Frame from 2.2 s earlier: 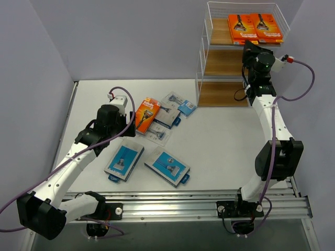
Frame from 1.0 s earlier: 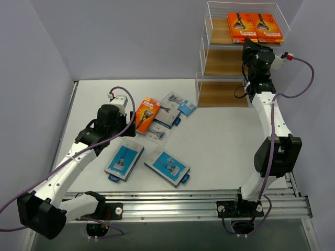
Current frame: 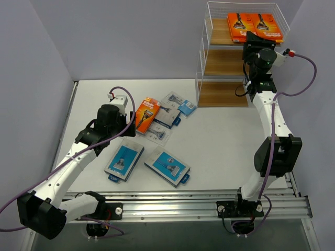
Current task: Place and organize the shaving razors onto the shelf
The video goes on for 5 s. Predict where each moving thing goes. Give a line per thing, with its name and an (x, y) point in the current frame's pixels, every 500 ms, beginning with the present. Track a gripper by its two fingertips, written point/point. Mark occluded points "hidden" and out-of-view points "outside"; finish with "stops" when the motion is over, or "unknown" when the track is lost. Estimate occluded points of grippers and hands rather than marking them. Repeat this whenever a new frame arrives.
robot's right gripper: (248, 33)/(246, 40) (249, 33)/(247, 43) (245, 43)/(246, 54) (204, 96)/(211, 101) (177, 133)/(186, 134) (156, 121)/(161, 120) (154, 98)/(161, 97) (156, 100)/(162, 99) (155, 101)/(160, 100) (154, 101)/(159, 101) (156, 104)/(158, 104)

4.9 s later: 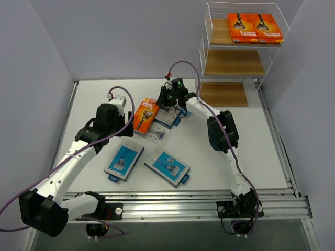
orange razor box: (145, 116) (144, 115) (152, 121) (158, 133) (160, 139) (163, 140) (165, 140) stops
robot's right gripper: (156, 104)/(159, 104) (158, 106)/(159, 106) (171, 115)/(172, 115) (171, 131)/(173, 131) (170, 141)/(176, 143) (180, 138)/(185, 140) (178, 137)/(182, 138) (185, 140)/(189, 142) (184, 141)/(187, 143) stops

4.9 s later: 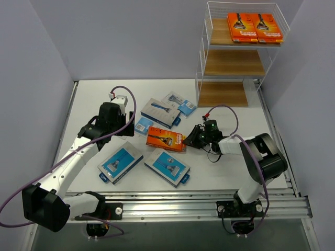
orange razor box: (166, 140) (165, 140) (164, 140) (162, 139) (167, 125) (169, 108) (171, 87) (187, 50) (229, 23) (250, 18) (258, 22)
robot's right gripper: (183, 142)/(186, 143) (183, 140)/(185, 142) (181, 139)/(182, 140) (180, 137)/(181, 137) (178, 120)/(179, 121) (174, 99)/(175, 99) (172, 79)/(174, 79) (195, 47)/(196, 47) (247, 20)/(247, 20) (269, 17)/(269, 17) (282, 24)/(282, 25)

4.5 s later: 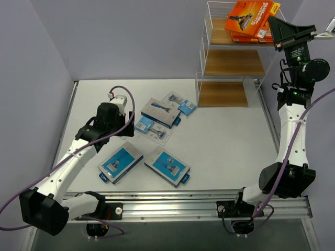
orange razor box: (251, 18) (258, 23) (266, 28) (271, 30) (269, 31) (269, 32) (268, 30) (266, 28) stops
robot's right gripper: (270, 17)/(270, 18) (283, 24)/(283, 25) (289, 31)/(288, 32) (292, 38)/(292, 40) (288, 42)/(287, 43) (283, 44)/(283, 46) (284, 41)/(283, 43) (278, 38)/(277, 41) (273, 35)/(273, 42) (278, 38)/(279, 45) (269, 40)/(269, 45)

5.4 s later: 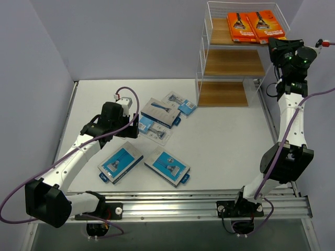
robot's right gripper: (270, 39)/(270, 41) (271, 37)/(271, 39) (272, 37)/(271, 39) (270, 37)/(269, 38) (271, 37)/(271, 39) (271, 36)/(271, 38) (271, 35)/(270, 37) (271, 34)/(270, 36) (271, 34)/(270, 36) (271, 32)/(270, 37) (273, 29)/(270, 35)

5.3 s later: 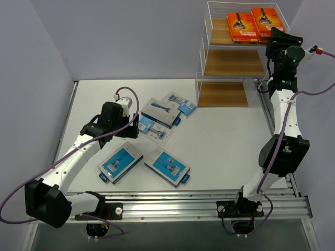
robot's left gripper: (122, 129)/(138, 132) (122, 129)/(138, 131) (121, 128)/(137, 131) (113, 125)/(130, 127) (107, 123)/(126, 125) (101, 122)/(120, 122) (103, 122)/(122, 123) (101, 122)/(120, 122) (104, 122)/(123, 123) (109, 123)/(127, 124) (109, 122)/(127, 124)
robot's right gripper: (273, 28)/(270, 36) (276, 29)/(273, 37) (270, 38)/(268, 47) (205, 81)/(210, 86) (180, 119)/(187, 121) (178, 148)/(186, 148) (180, 169)/(187, 170) (182, 173)/(188, 175) (184, 174)/(190, 176) (187, 179)/(192, 180) (183, 176)/(187, 179)

